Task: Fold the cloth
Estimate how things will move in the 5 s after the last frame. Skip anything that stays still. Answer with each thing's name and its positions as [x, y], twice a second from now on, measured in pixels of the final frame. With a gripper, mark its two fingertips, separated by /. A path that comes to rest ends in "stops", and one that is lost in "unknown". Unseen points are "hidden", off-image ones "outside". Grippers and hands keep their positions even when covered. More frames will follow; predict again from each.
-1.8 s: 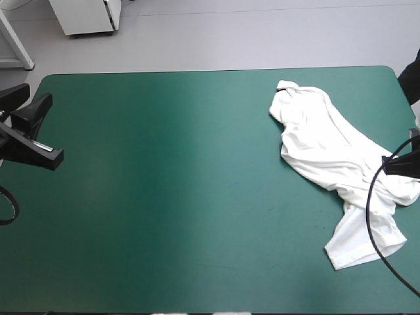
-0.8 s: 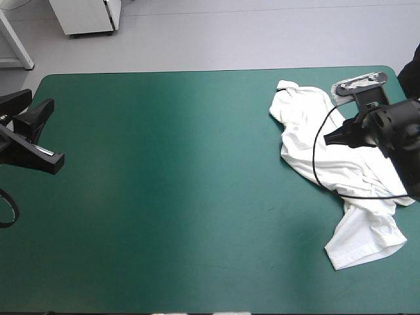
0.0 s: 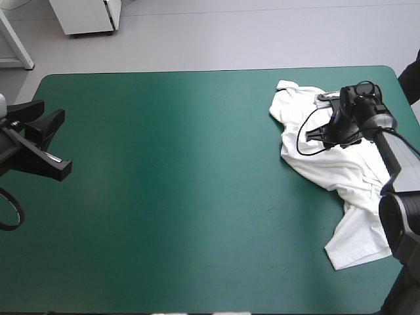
white T-shirt: [346, 171] [330, 172] [289, 179] [229, 192] [224, 195] stops
left gripper: [43, 103]/[64, 112] [44, 103]/[64, 113] [44, 105]/[65, 114] [40, 109]/[61, 118] [35, 113]/[56, 122] [40, 116]/[61, 125] [84, 123]/[100, 130] [135, 131]/[147, 135] [157, 137]/[168, 140] [165, 142]/[172, 144] [171, 145]/[174, 147]
right gripper: [327, 146]/[346, 146] [300, 155]/[309, 155] [251, 174]/[254, 175] [192, 201]/[196, 202] [201, 190]/[208, 192] [230, 144]/[242, 152] [270, 168]/[282, 179] [306, 207]/[317, 222] [301, 211]/[315, 232] [305, 227]/[319, 248] [305, 236]/[318, 257]

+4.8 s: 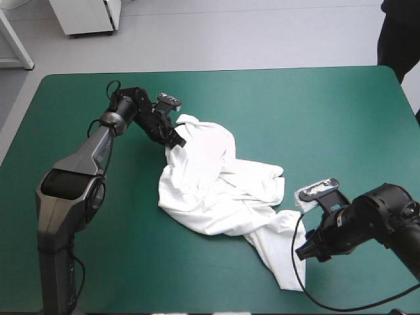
white T-shirt: [225, 194] [226, 194] [226, 194] [226, 193] [214, 169] [202, 142] [199, 147] [198, 160] [196, 172] stops
left gripper: [171, 145]/[174, 146] [172, 146]/[175, 147] [174, 147]/[177, 148] [175, 147]/[177, 148] [151, 110]/[154, 112] outside outside outside [153, 119]/[156, 120] [143, 119]/[148, 120] [131, 120]/[140, 119]
right gripper: [308, 237]/[322, 259] [298, 235]/[311, 253] [289, 232]/[301, 247] [278, 231]/[283, 236] [296, 144]/[299, 148] outside outside outside [292, 119]/[295, 121] [299, 110]/[304, 116] [308, 100]/[315, 111]

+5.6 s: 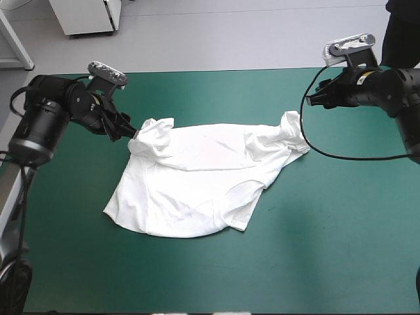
white T-shirt: [196, 174] [196, 174] [196, 174] [196, 174] [197, 174] [197, 174] [197, 174] [198, 173] [200, 172] [205, 162] [217, 139]
left gripper: [118, 121]/[130, 119] [105, 182]/[117, 179] [105, 210]/[117, 211] [109, 210]/[121, 215] [113, 210]/[120, 213] [116, 210]/[120, 212] [118, 207]/[120, 208] [118, 199]/[121, 201] [119, 192]/[121, 193] [108, 161]/[111, 163] [81, 100]/[85, 103]
right gripper: [318, 88]/[327, 105] [321, 131]/[330, 149] [322, 155]/[332, 173] [319, 152]/[328, 170] [310, 151]/[318, 166] [301, 150]/[309, 161] [296, 149]/[302, 156] [294, 146]/[299, 151] [293, 143]/[297, 147] [303, 115]/[306, 118] [328, 51]/[331, 55]

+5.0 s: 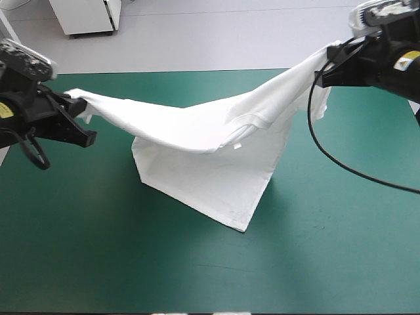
white T-shirt: [217, 138] [227, 142] [220, 215] [222, 206] [221, 211] stops
left gripper: [81, 100]/[85, 103] outside [22, 90]/[26, 95] [123, 70]/[126, 73] [147, 84]/[150, 87] [147, 84]/[152, 86] [132, 109]/[144, 110] [108, 164]/[122, 173] [111, 221]/[122, 221] [108, 256]/[120, 254] [102, 286]/[116, 283]
right gripper: [328, 51]/[331, 55] outside outside [305, 53]/[308, 57] [284, 74]/[287, 77] [294, 73]/[298, 80] [316, 83]/[324, 99] [321, 149]/[334, 166] [328, 198]/[339, 222] [326, 200]/[338, 225] [325, 200]/[337, 225]

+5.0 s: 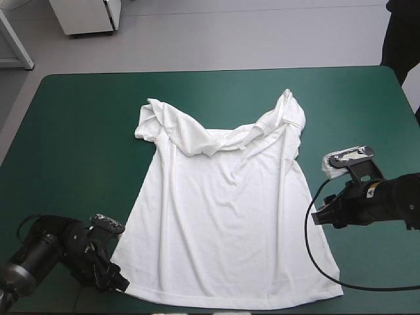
white T-shirt: [221, 212] [221, 212] [221, 212] [222, 210] [222, 199] [223, 189] [221, 160] [220, 130] [225, 132] [226, 88] [227, 32]
left gripper: [102, 286]/[116, 283] [108, 282]/[112, 283] [109, 278]/[112, 279] [116, 266]/[119, 268] [120, 237]/[122, 239] [123, 207]/[126, 209] [106, 144]/[109, 147] [75, 72]/[79, 77] outside outside outside
right gripper: [325, 199]/[337, 225] [324, 205]/[336, 230] [325, 237]/[339, 258] [326, 256]/[340, 275] [319, 238]/[329, 251] [312, 219]/[318, 226] [320, 154]/[323, 158] [339, 67]/[342, 72] outside outside outside

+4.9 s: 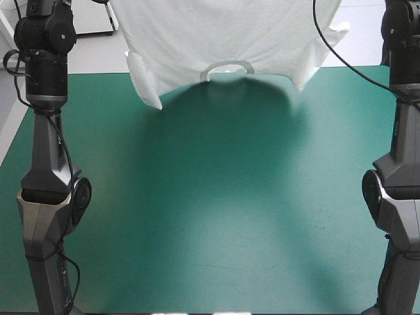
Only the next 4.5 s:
white T-shirt: [226, 28] [232, 52] [231, 80] [227, 109] [222, 139] [225, 177] [226, 184] stops
left gripper: outside [137, 16]/[140, 18] [141, 63]/[143, 65] [127, 130]/[130, 132] [114, 198]/[117, 200] [113, 251]/[116, 253] [110, 254]/[113, 256] [106, 208]/[119, 214] [128, 157]/[140, 160] [127, 154]/[139, 159]
right gripper: outside [320, 10]/[322, 13] [307, 75]/[310, 78] [317, 137]/[320, 139] [327, 199]/[331, 201] [337, 252]/[340, 255] [340, 264]/[344, 267] [332, 198]/[342, 218] [319, 158]/[331, 170] [318, 151]/[329, 165]

